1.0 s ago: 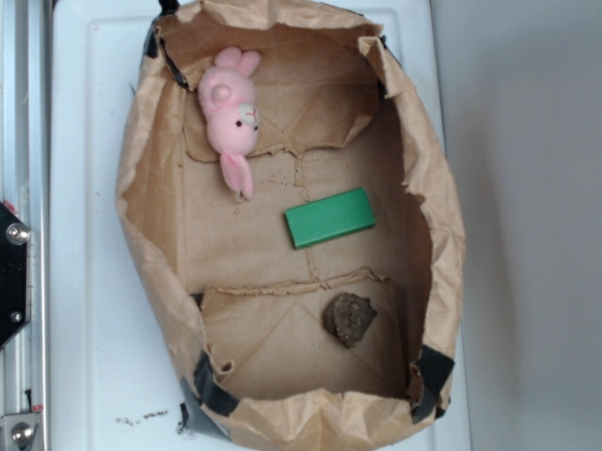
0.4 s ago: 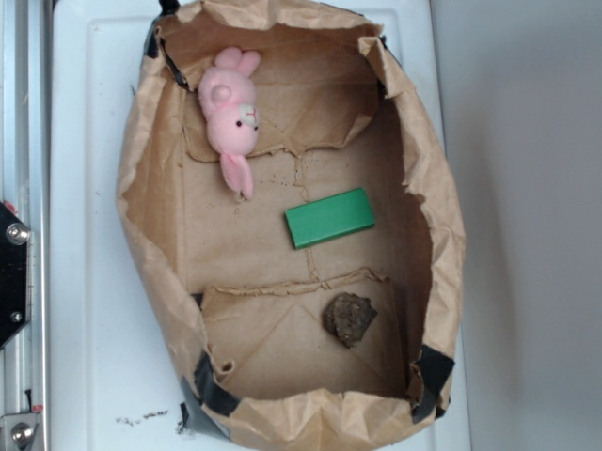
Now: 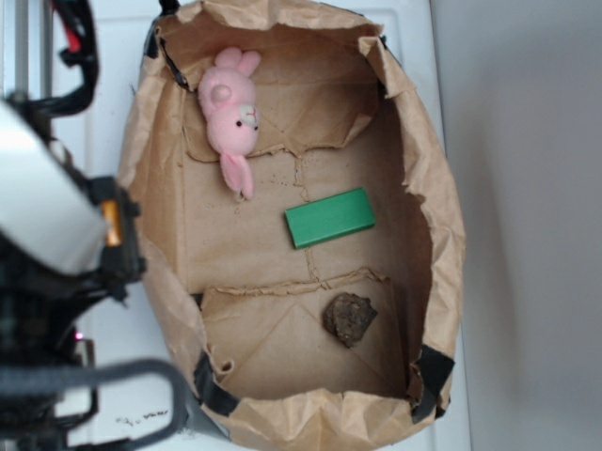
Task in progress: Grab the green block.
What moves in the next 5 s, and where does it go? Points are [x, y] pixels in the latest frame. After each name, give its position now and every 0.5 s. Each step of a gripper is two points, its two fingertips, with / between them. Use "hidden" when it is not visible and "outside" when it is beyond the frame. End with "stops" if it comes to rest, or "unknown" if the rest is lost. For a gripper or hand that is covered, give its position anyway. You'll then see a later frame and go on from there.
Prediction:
black robot gripper: outside [162, 268]/[150, 155] [240, 266]/[221, 150] [263, 268]/[248, 153] [286, 271]/[275, 156] [309, 271]/[302, 160] [333, 264]/[325, 171] [342, 262]/[330, 176] [348, 248]/[337, 188] [347, 245]/[336, 191] [345, 241]/[336, 195]

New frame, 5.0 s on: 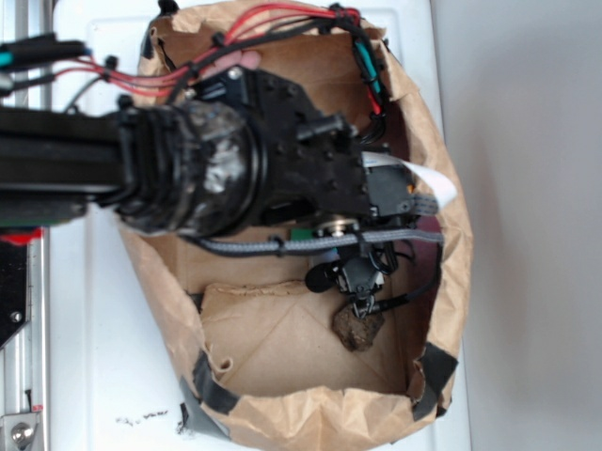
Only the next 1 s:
green block: [335, 219] [293, 199] [297, 200]
black robot gripper: [345, 241]/[336, 195] [311, 229]/[302, 169] [305, 241]/[303, 160]

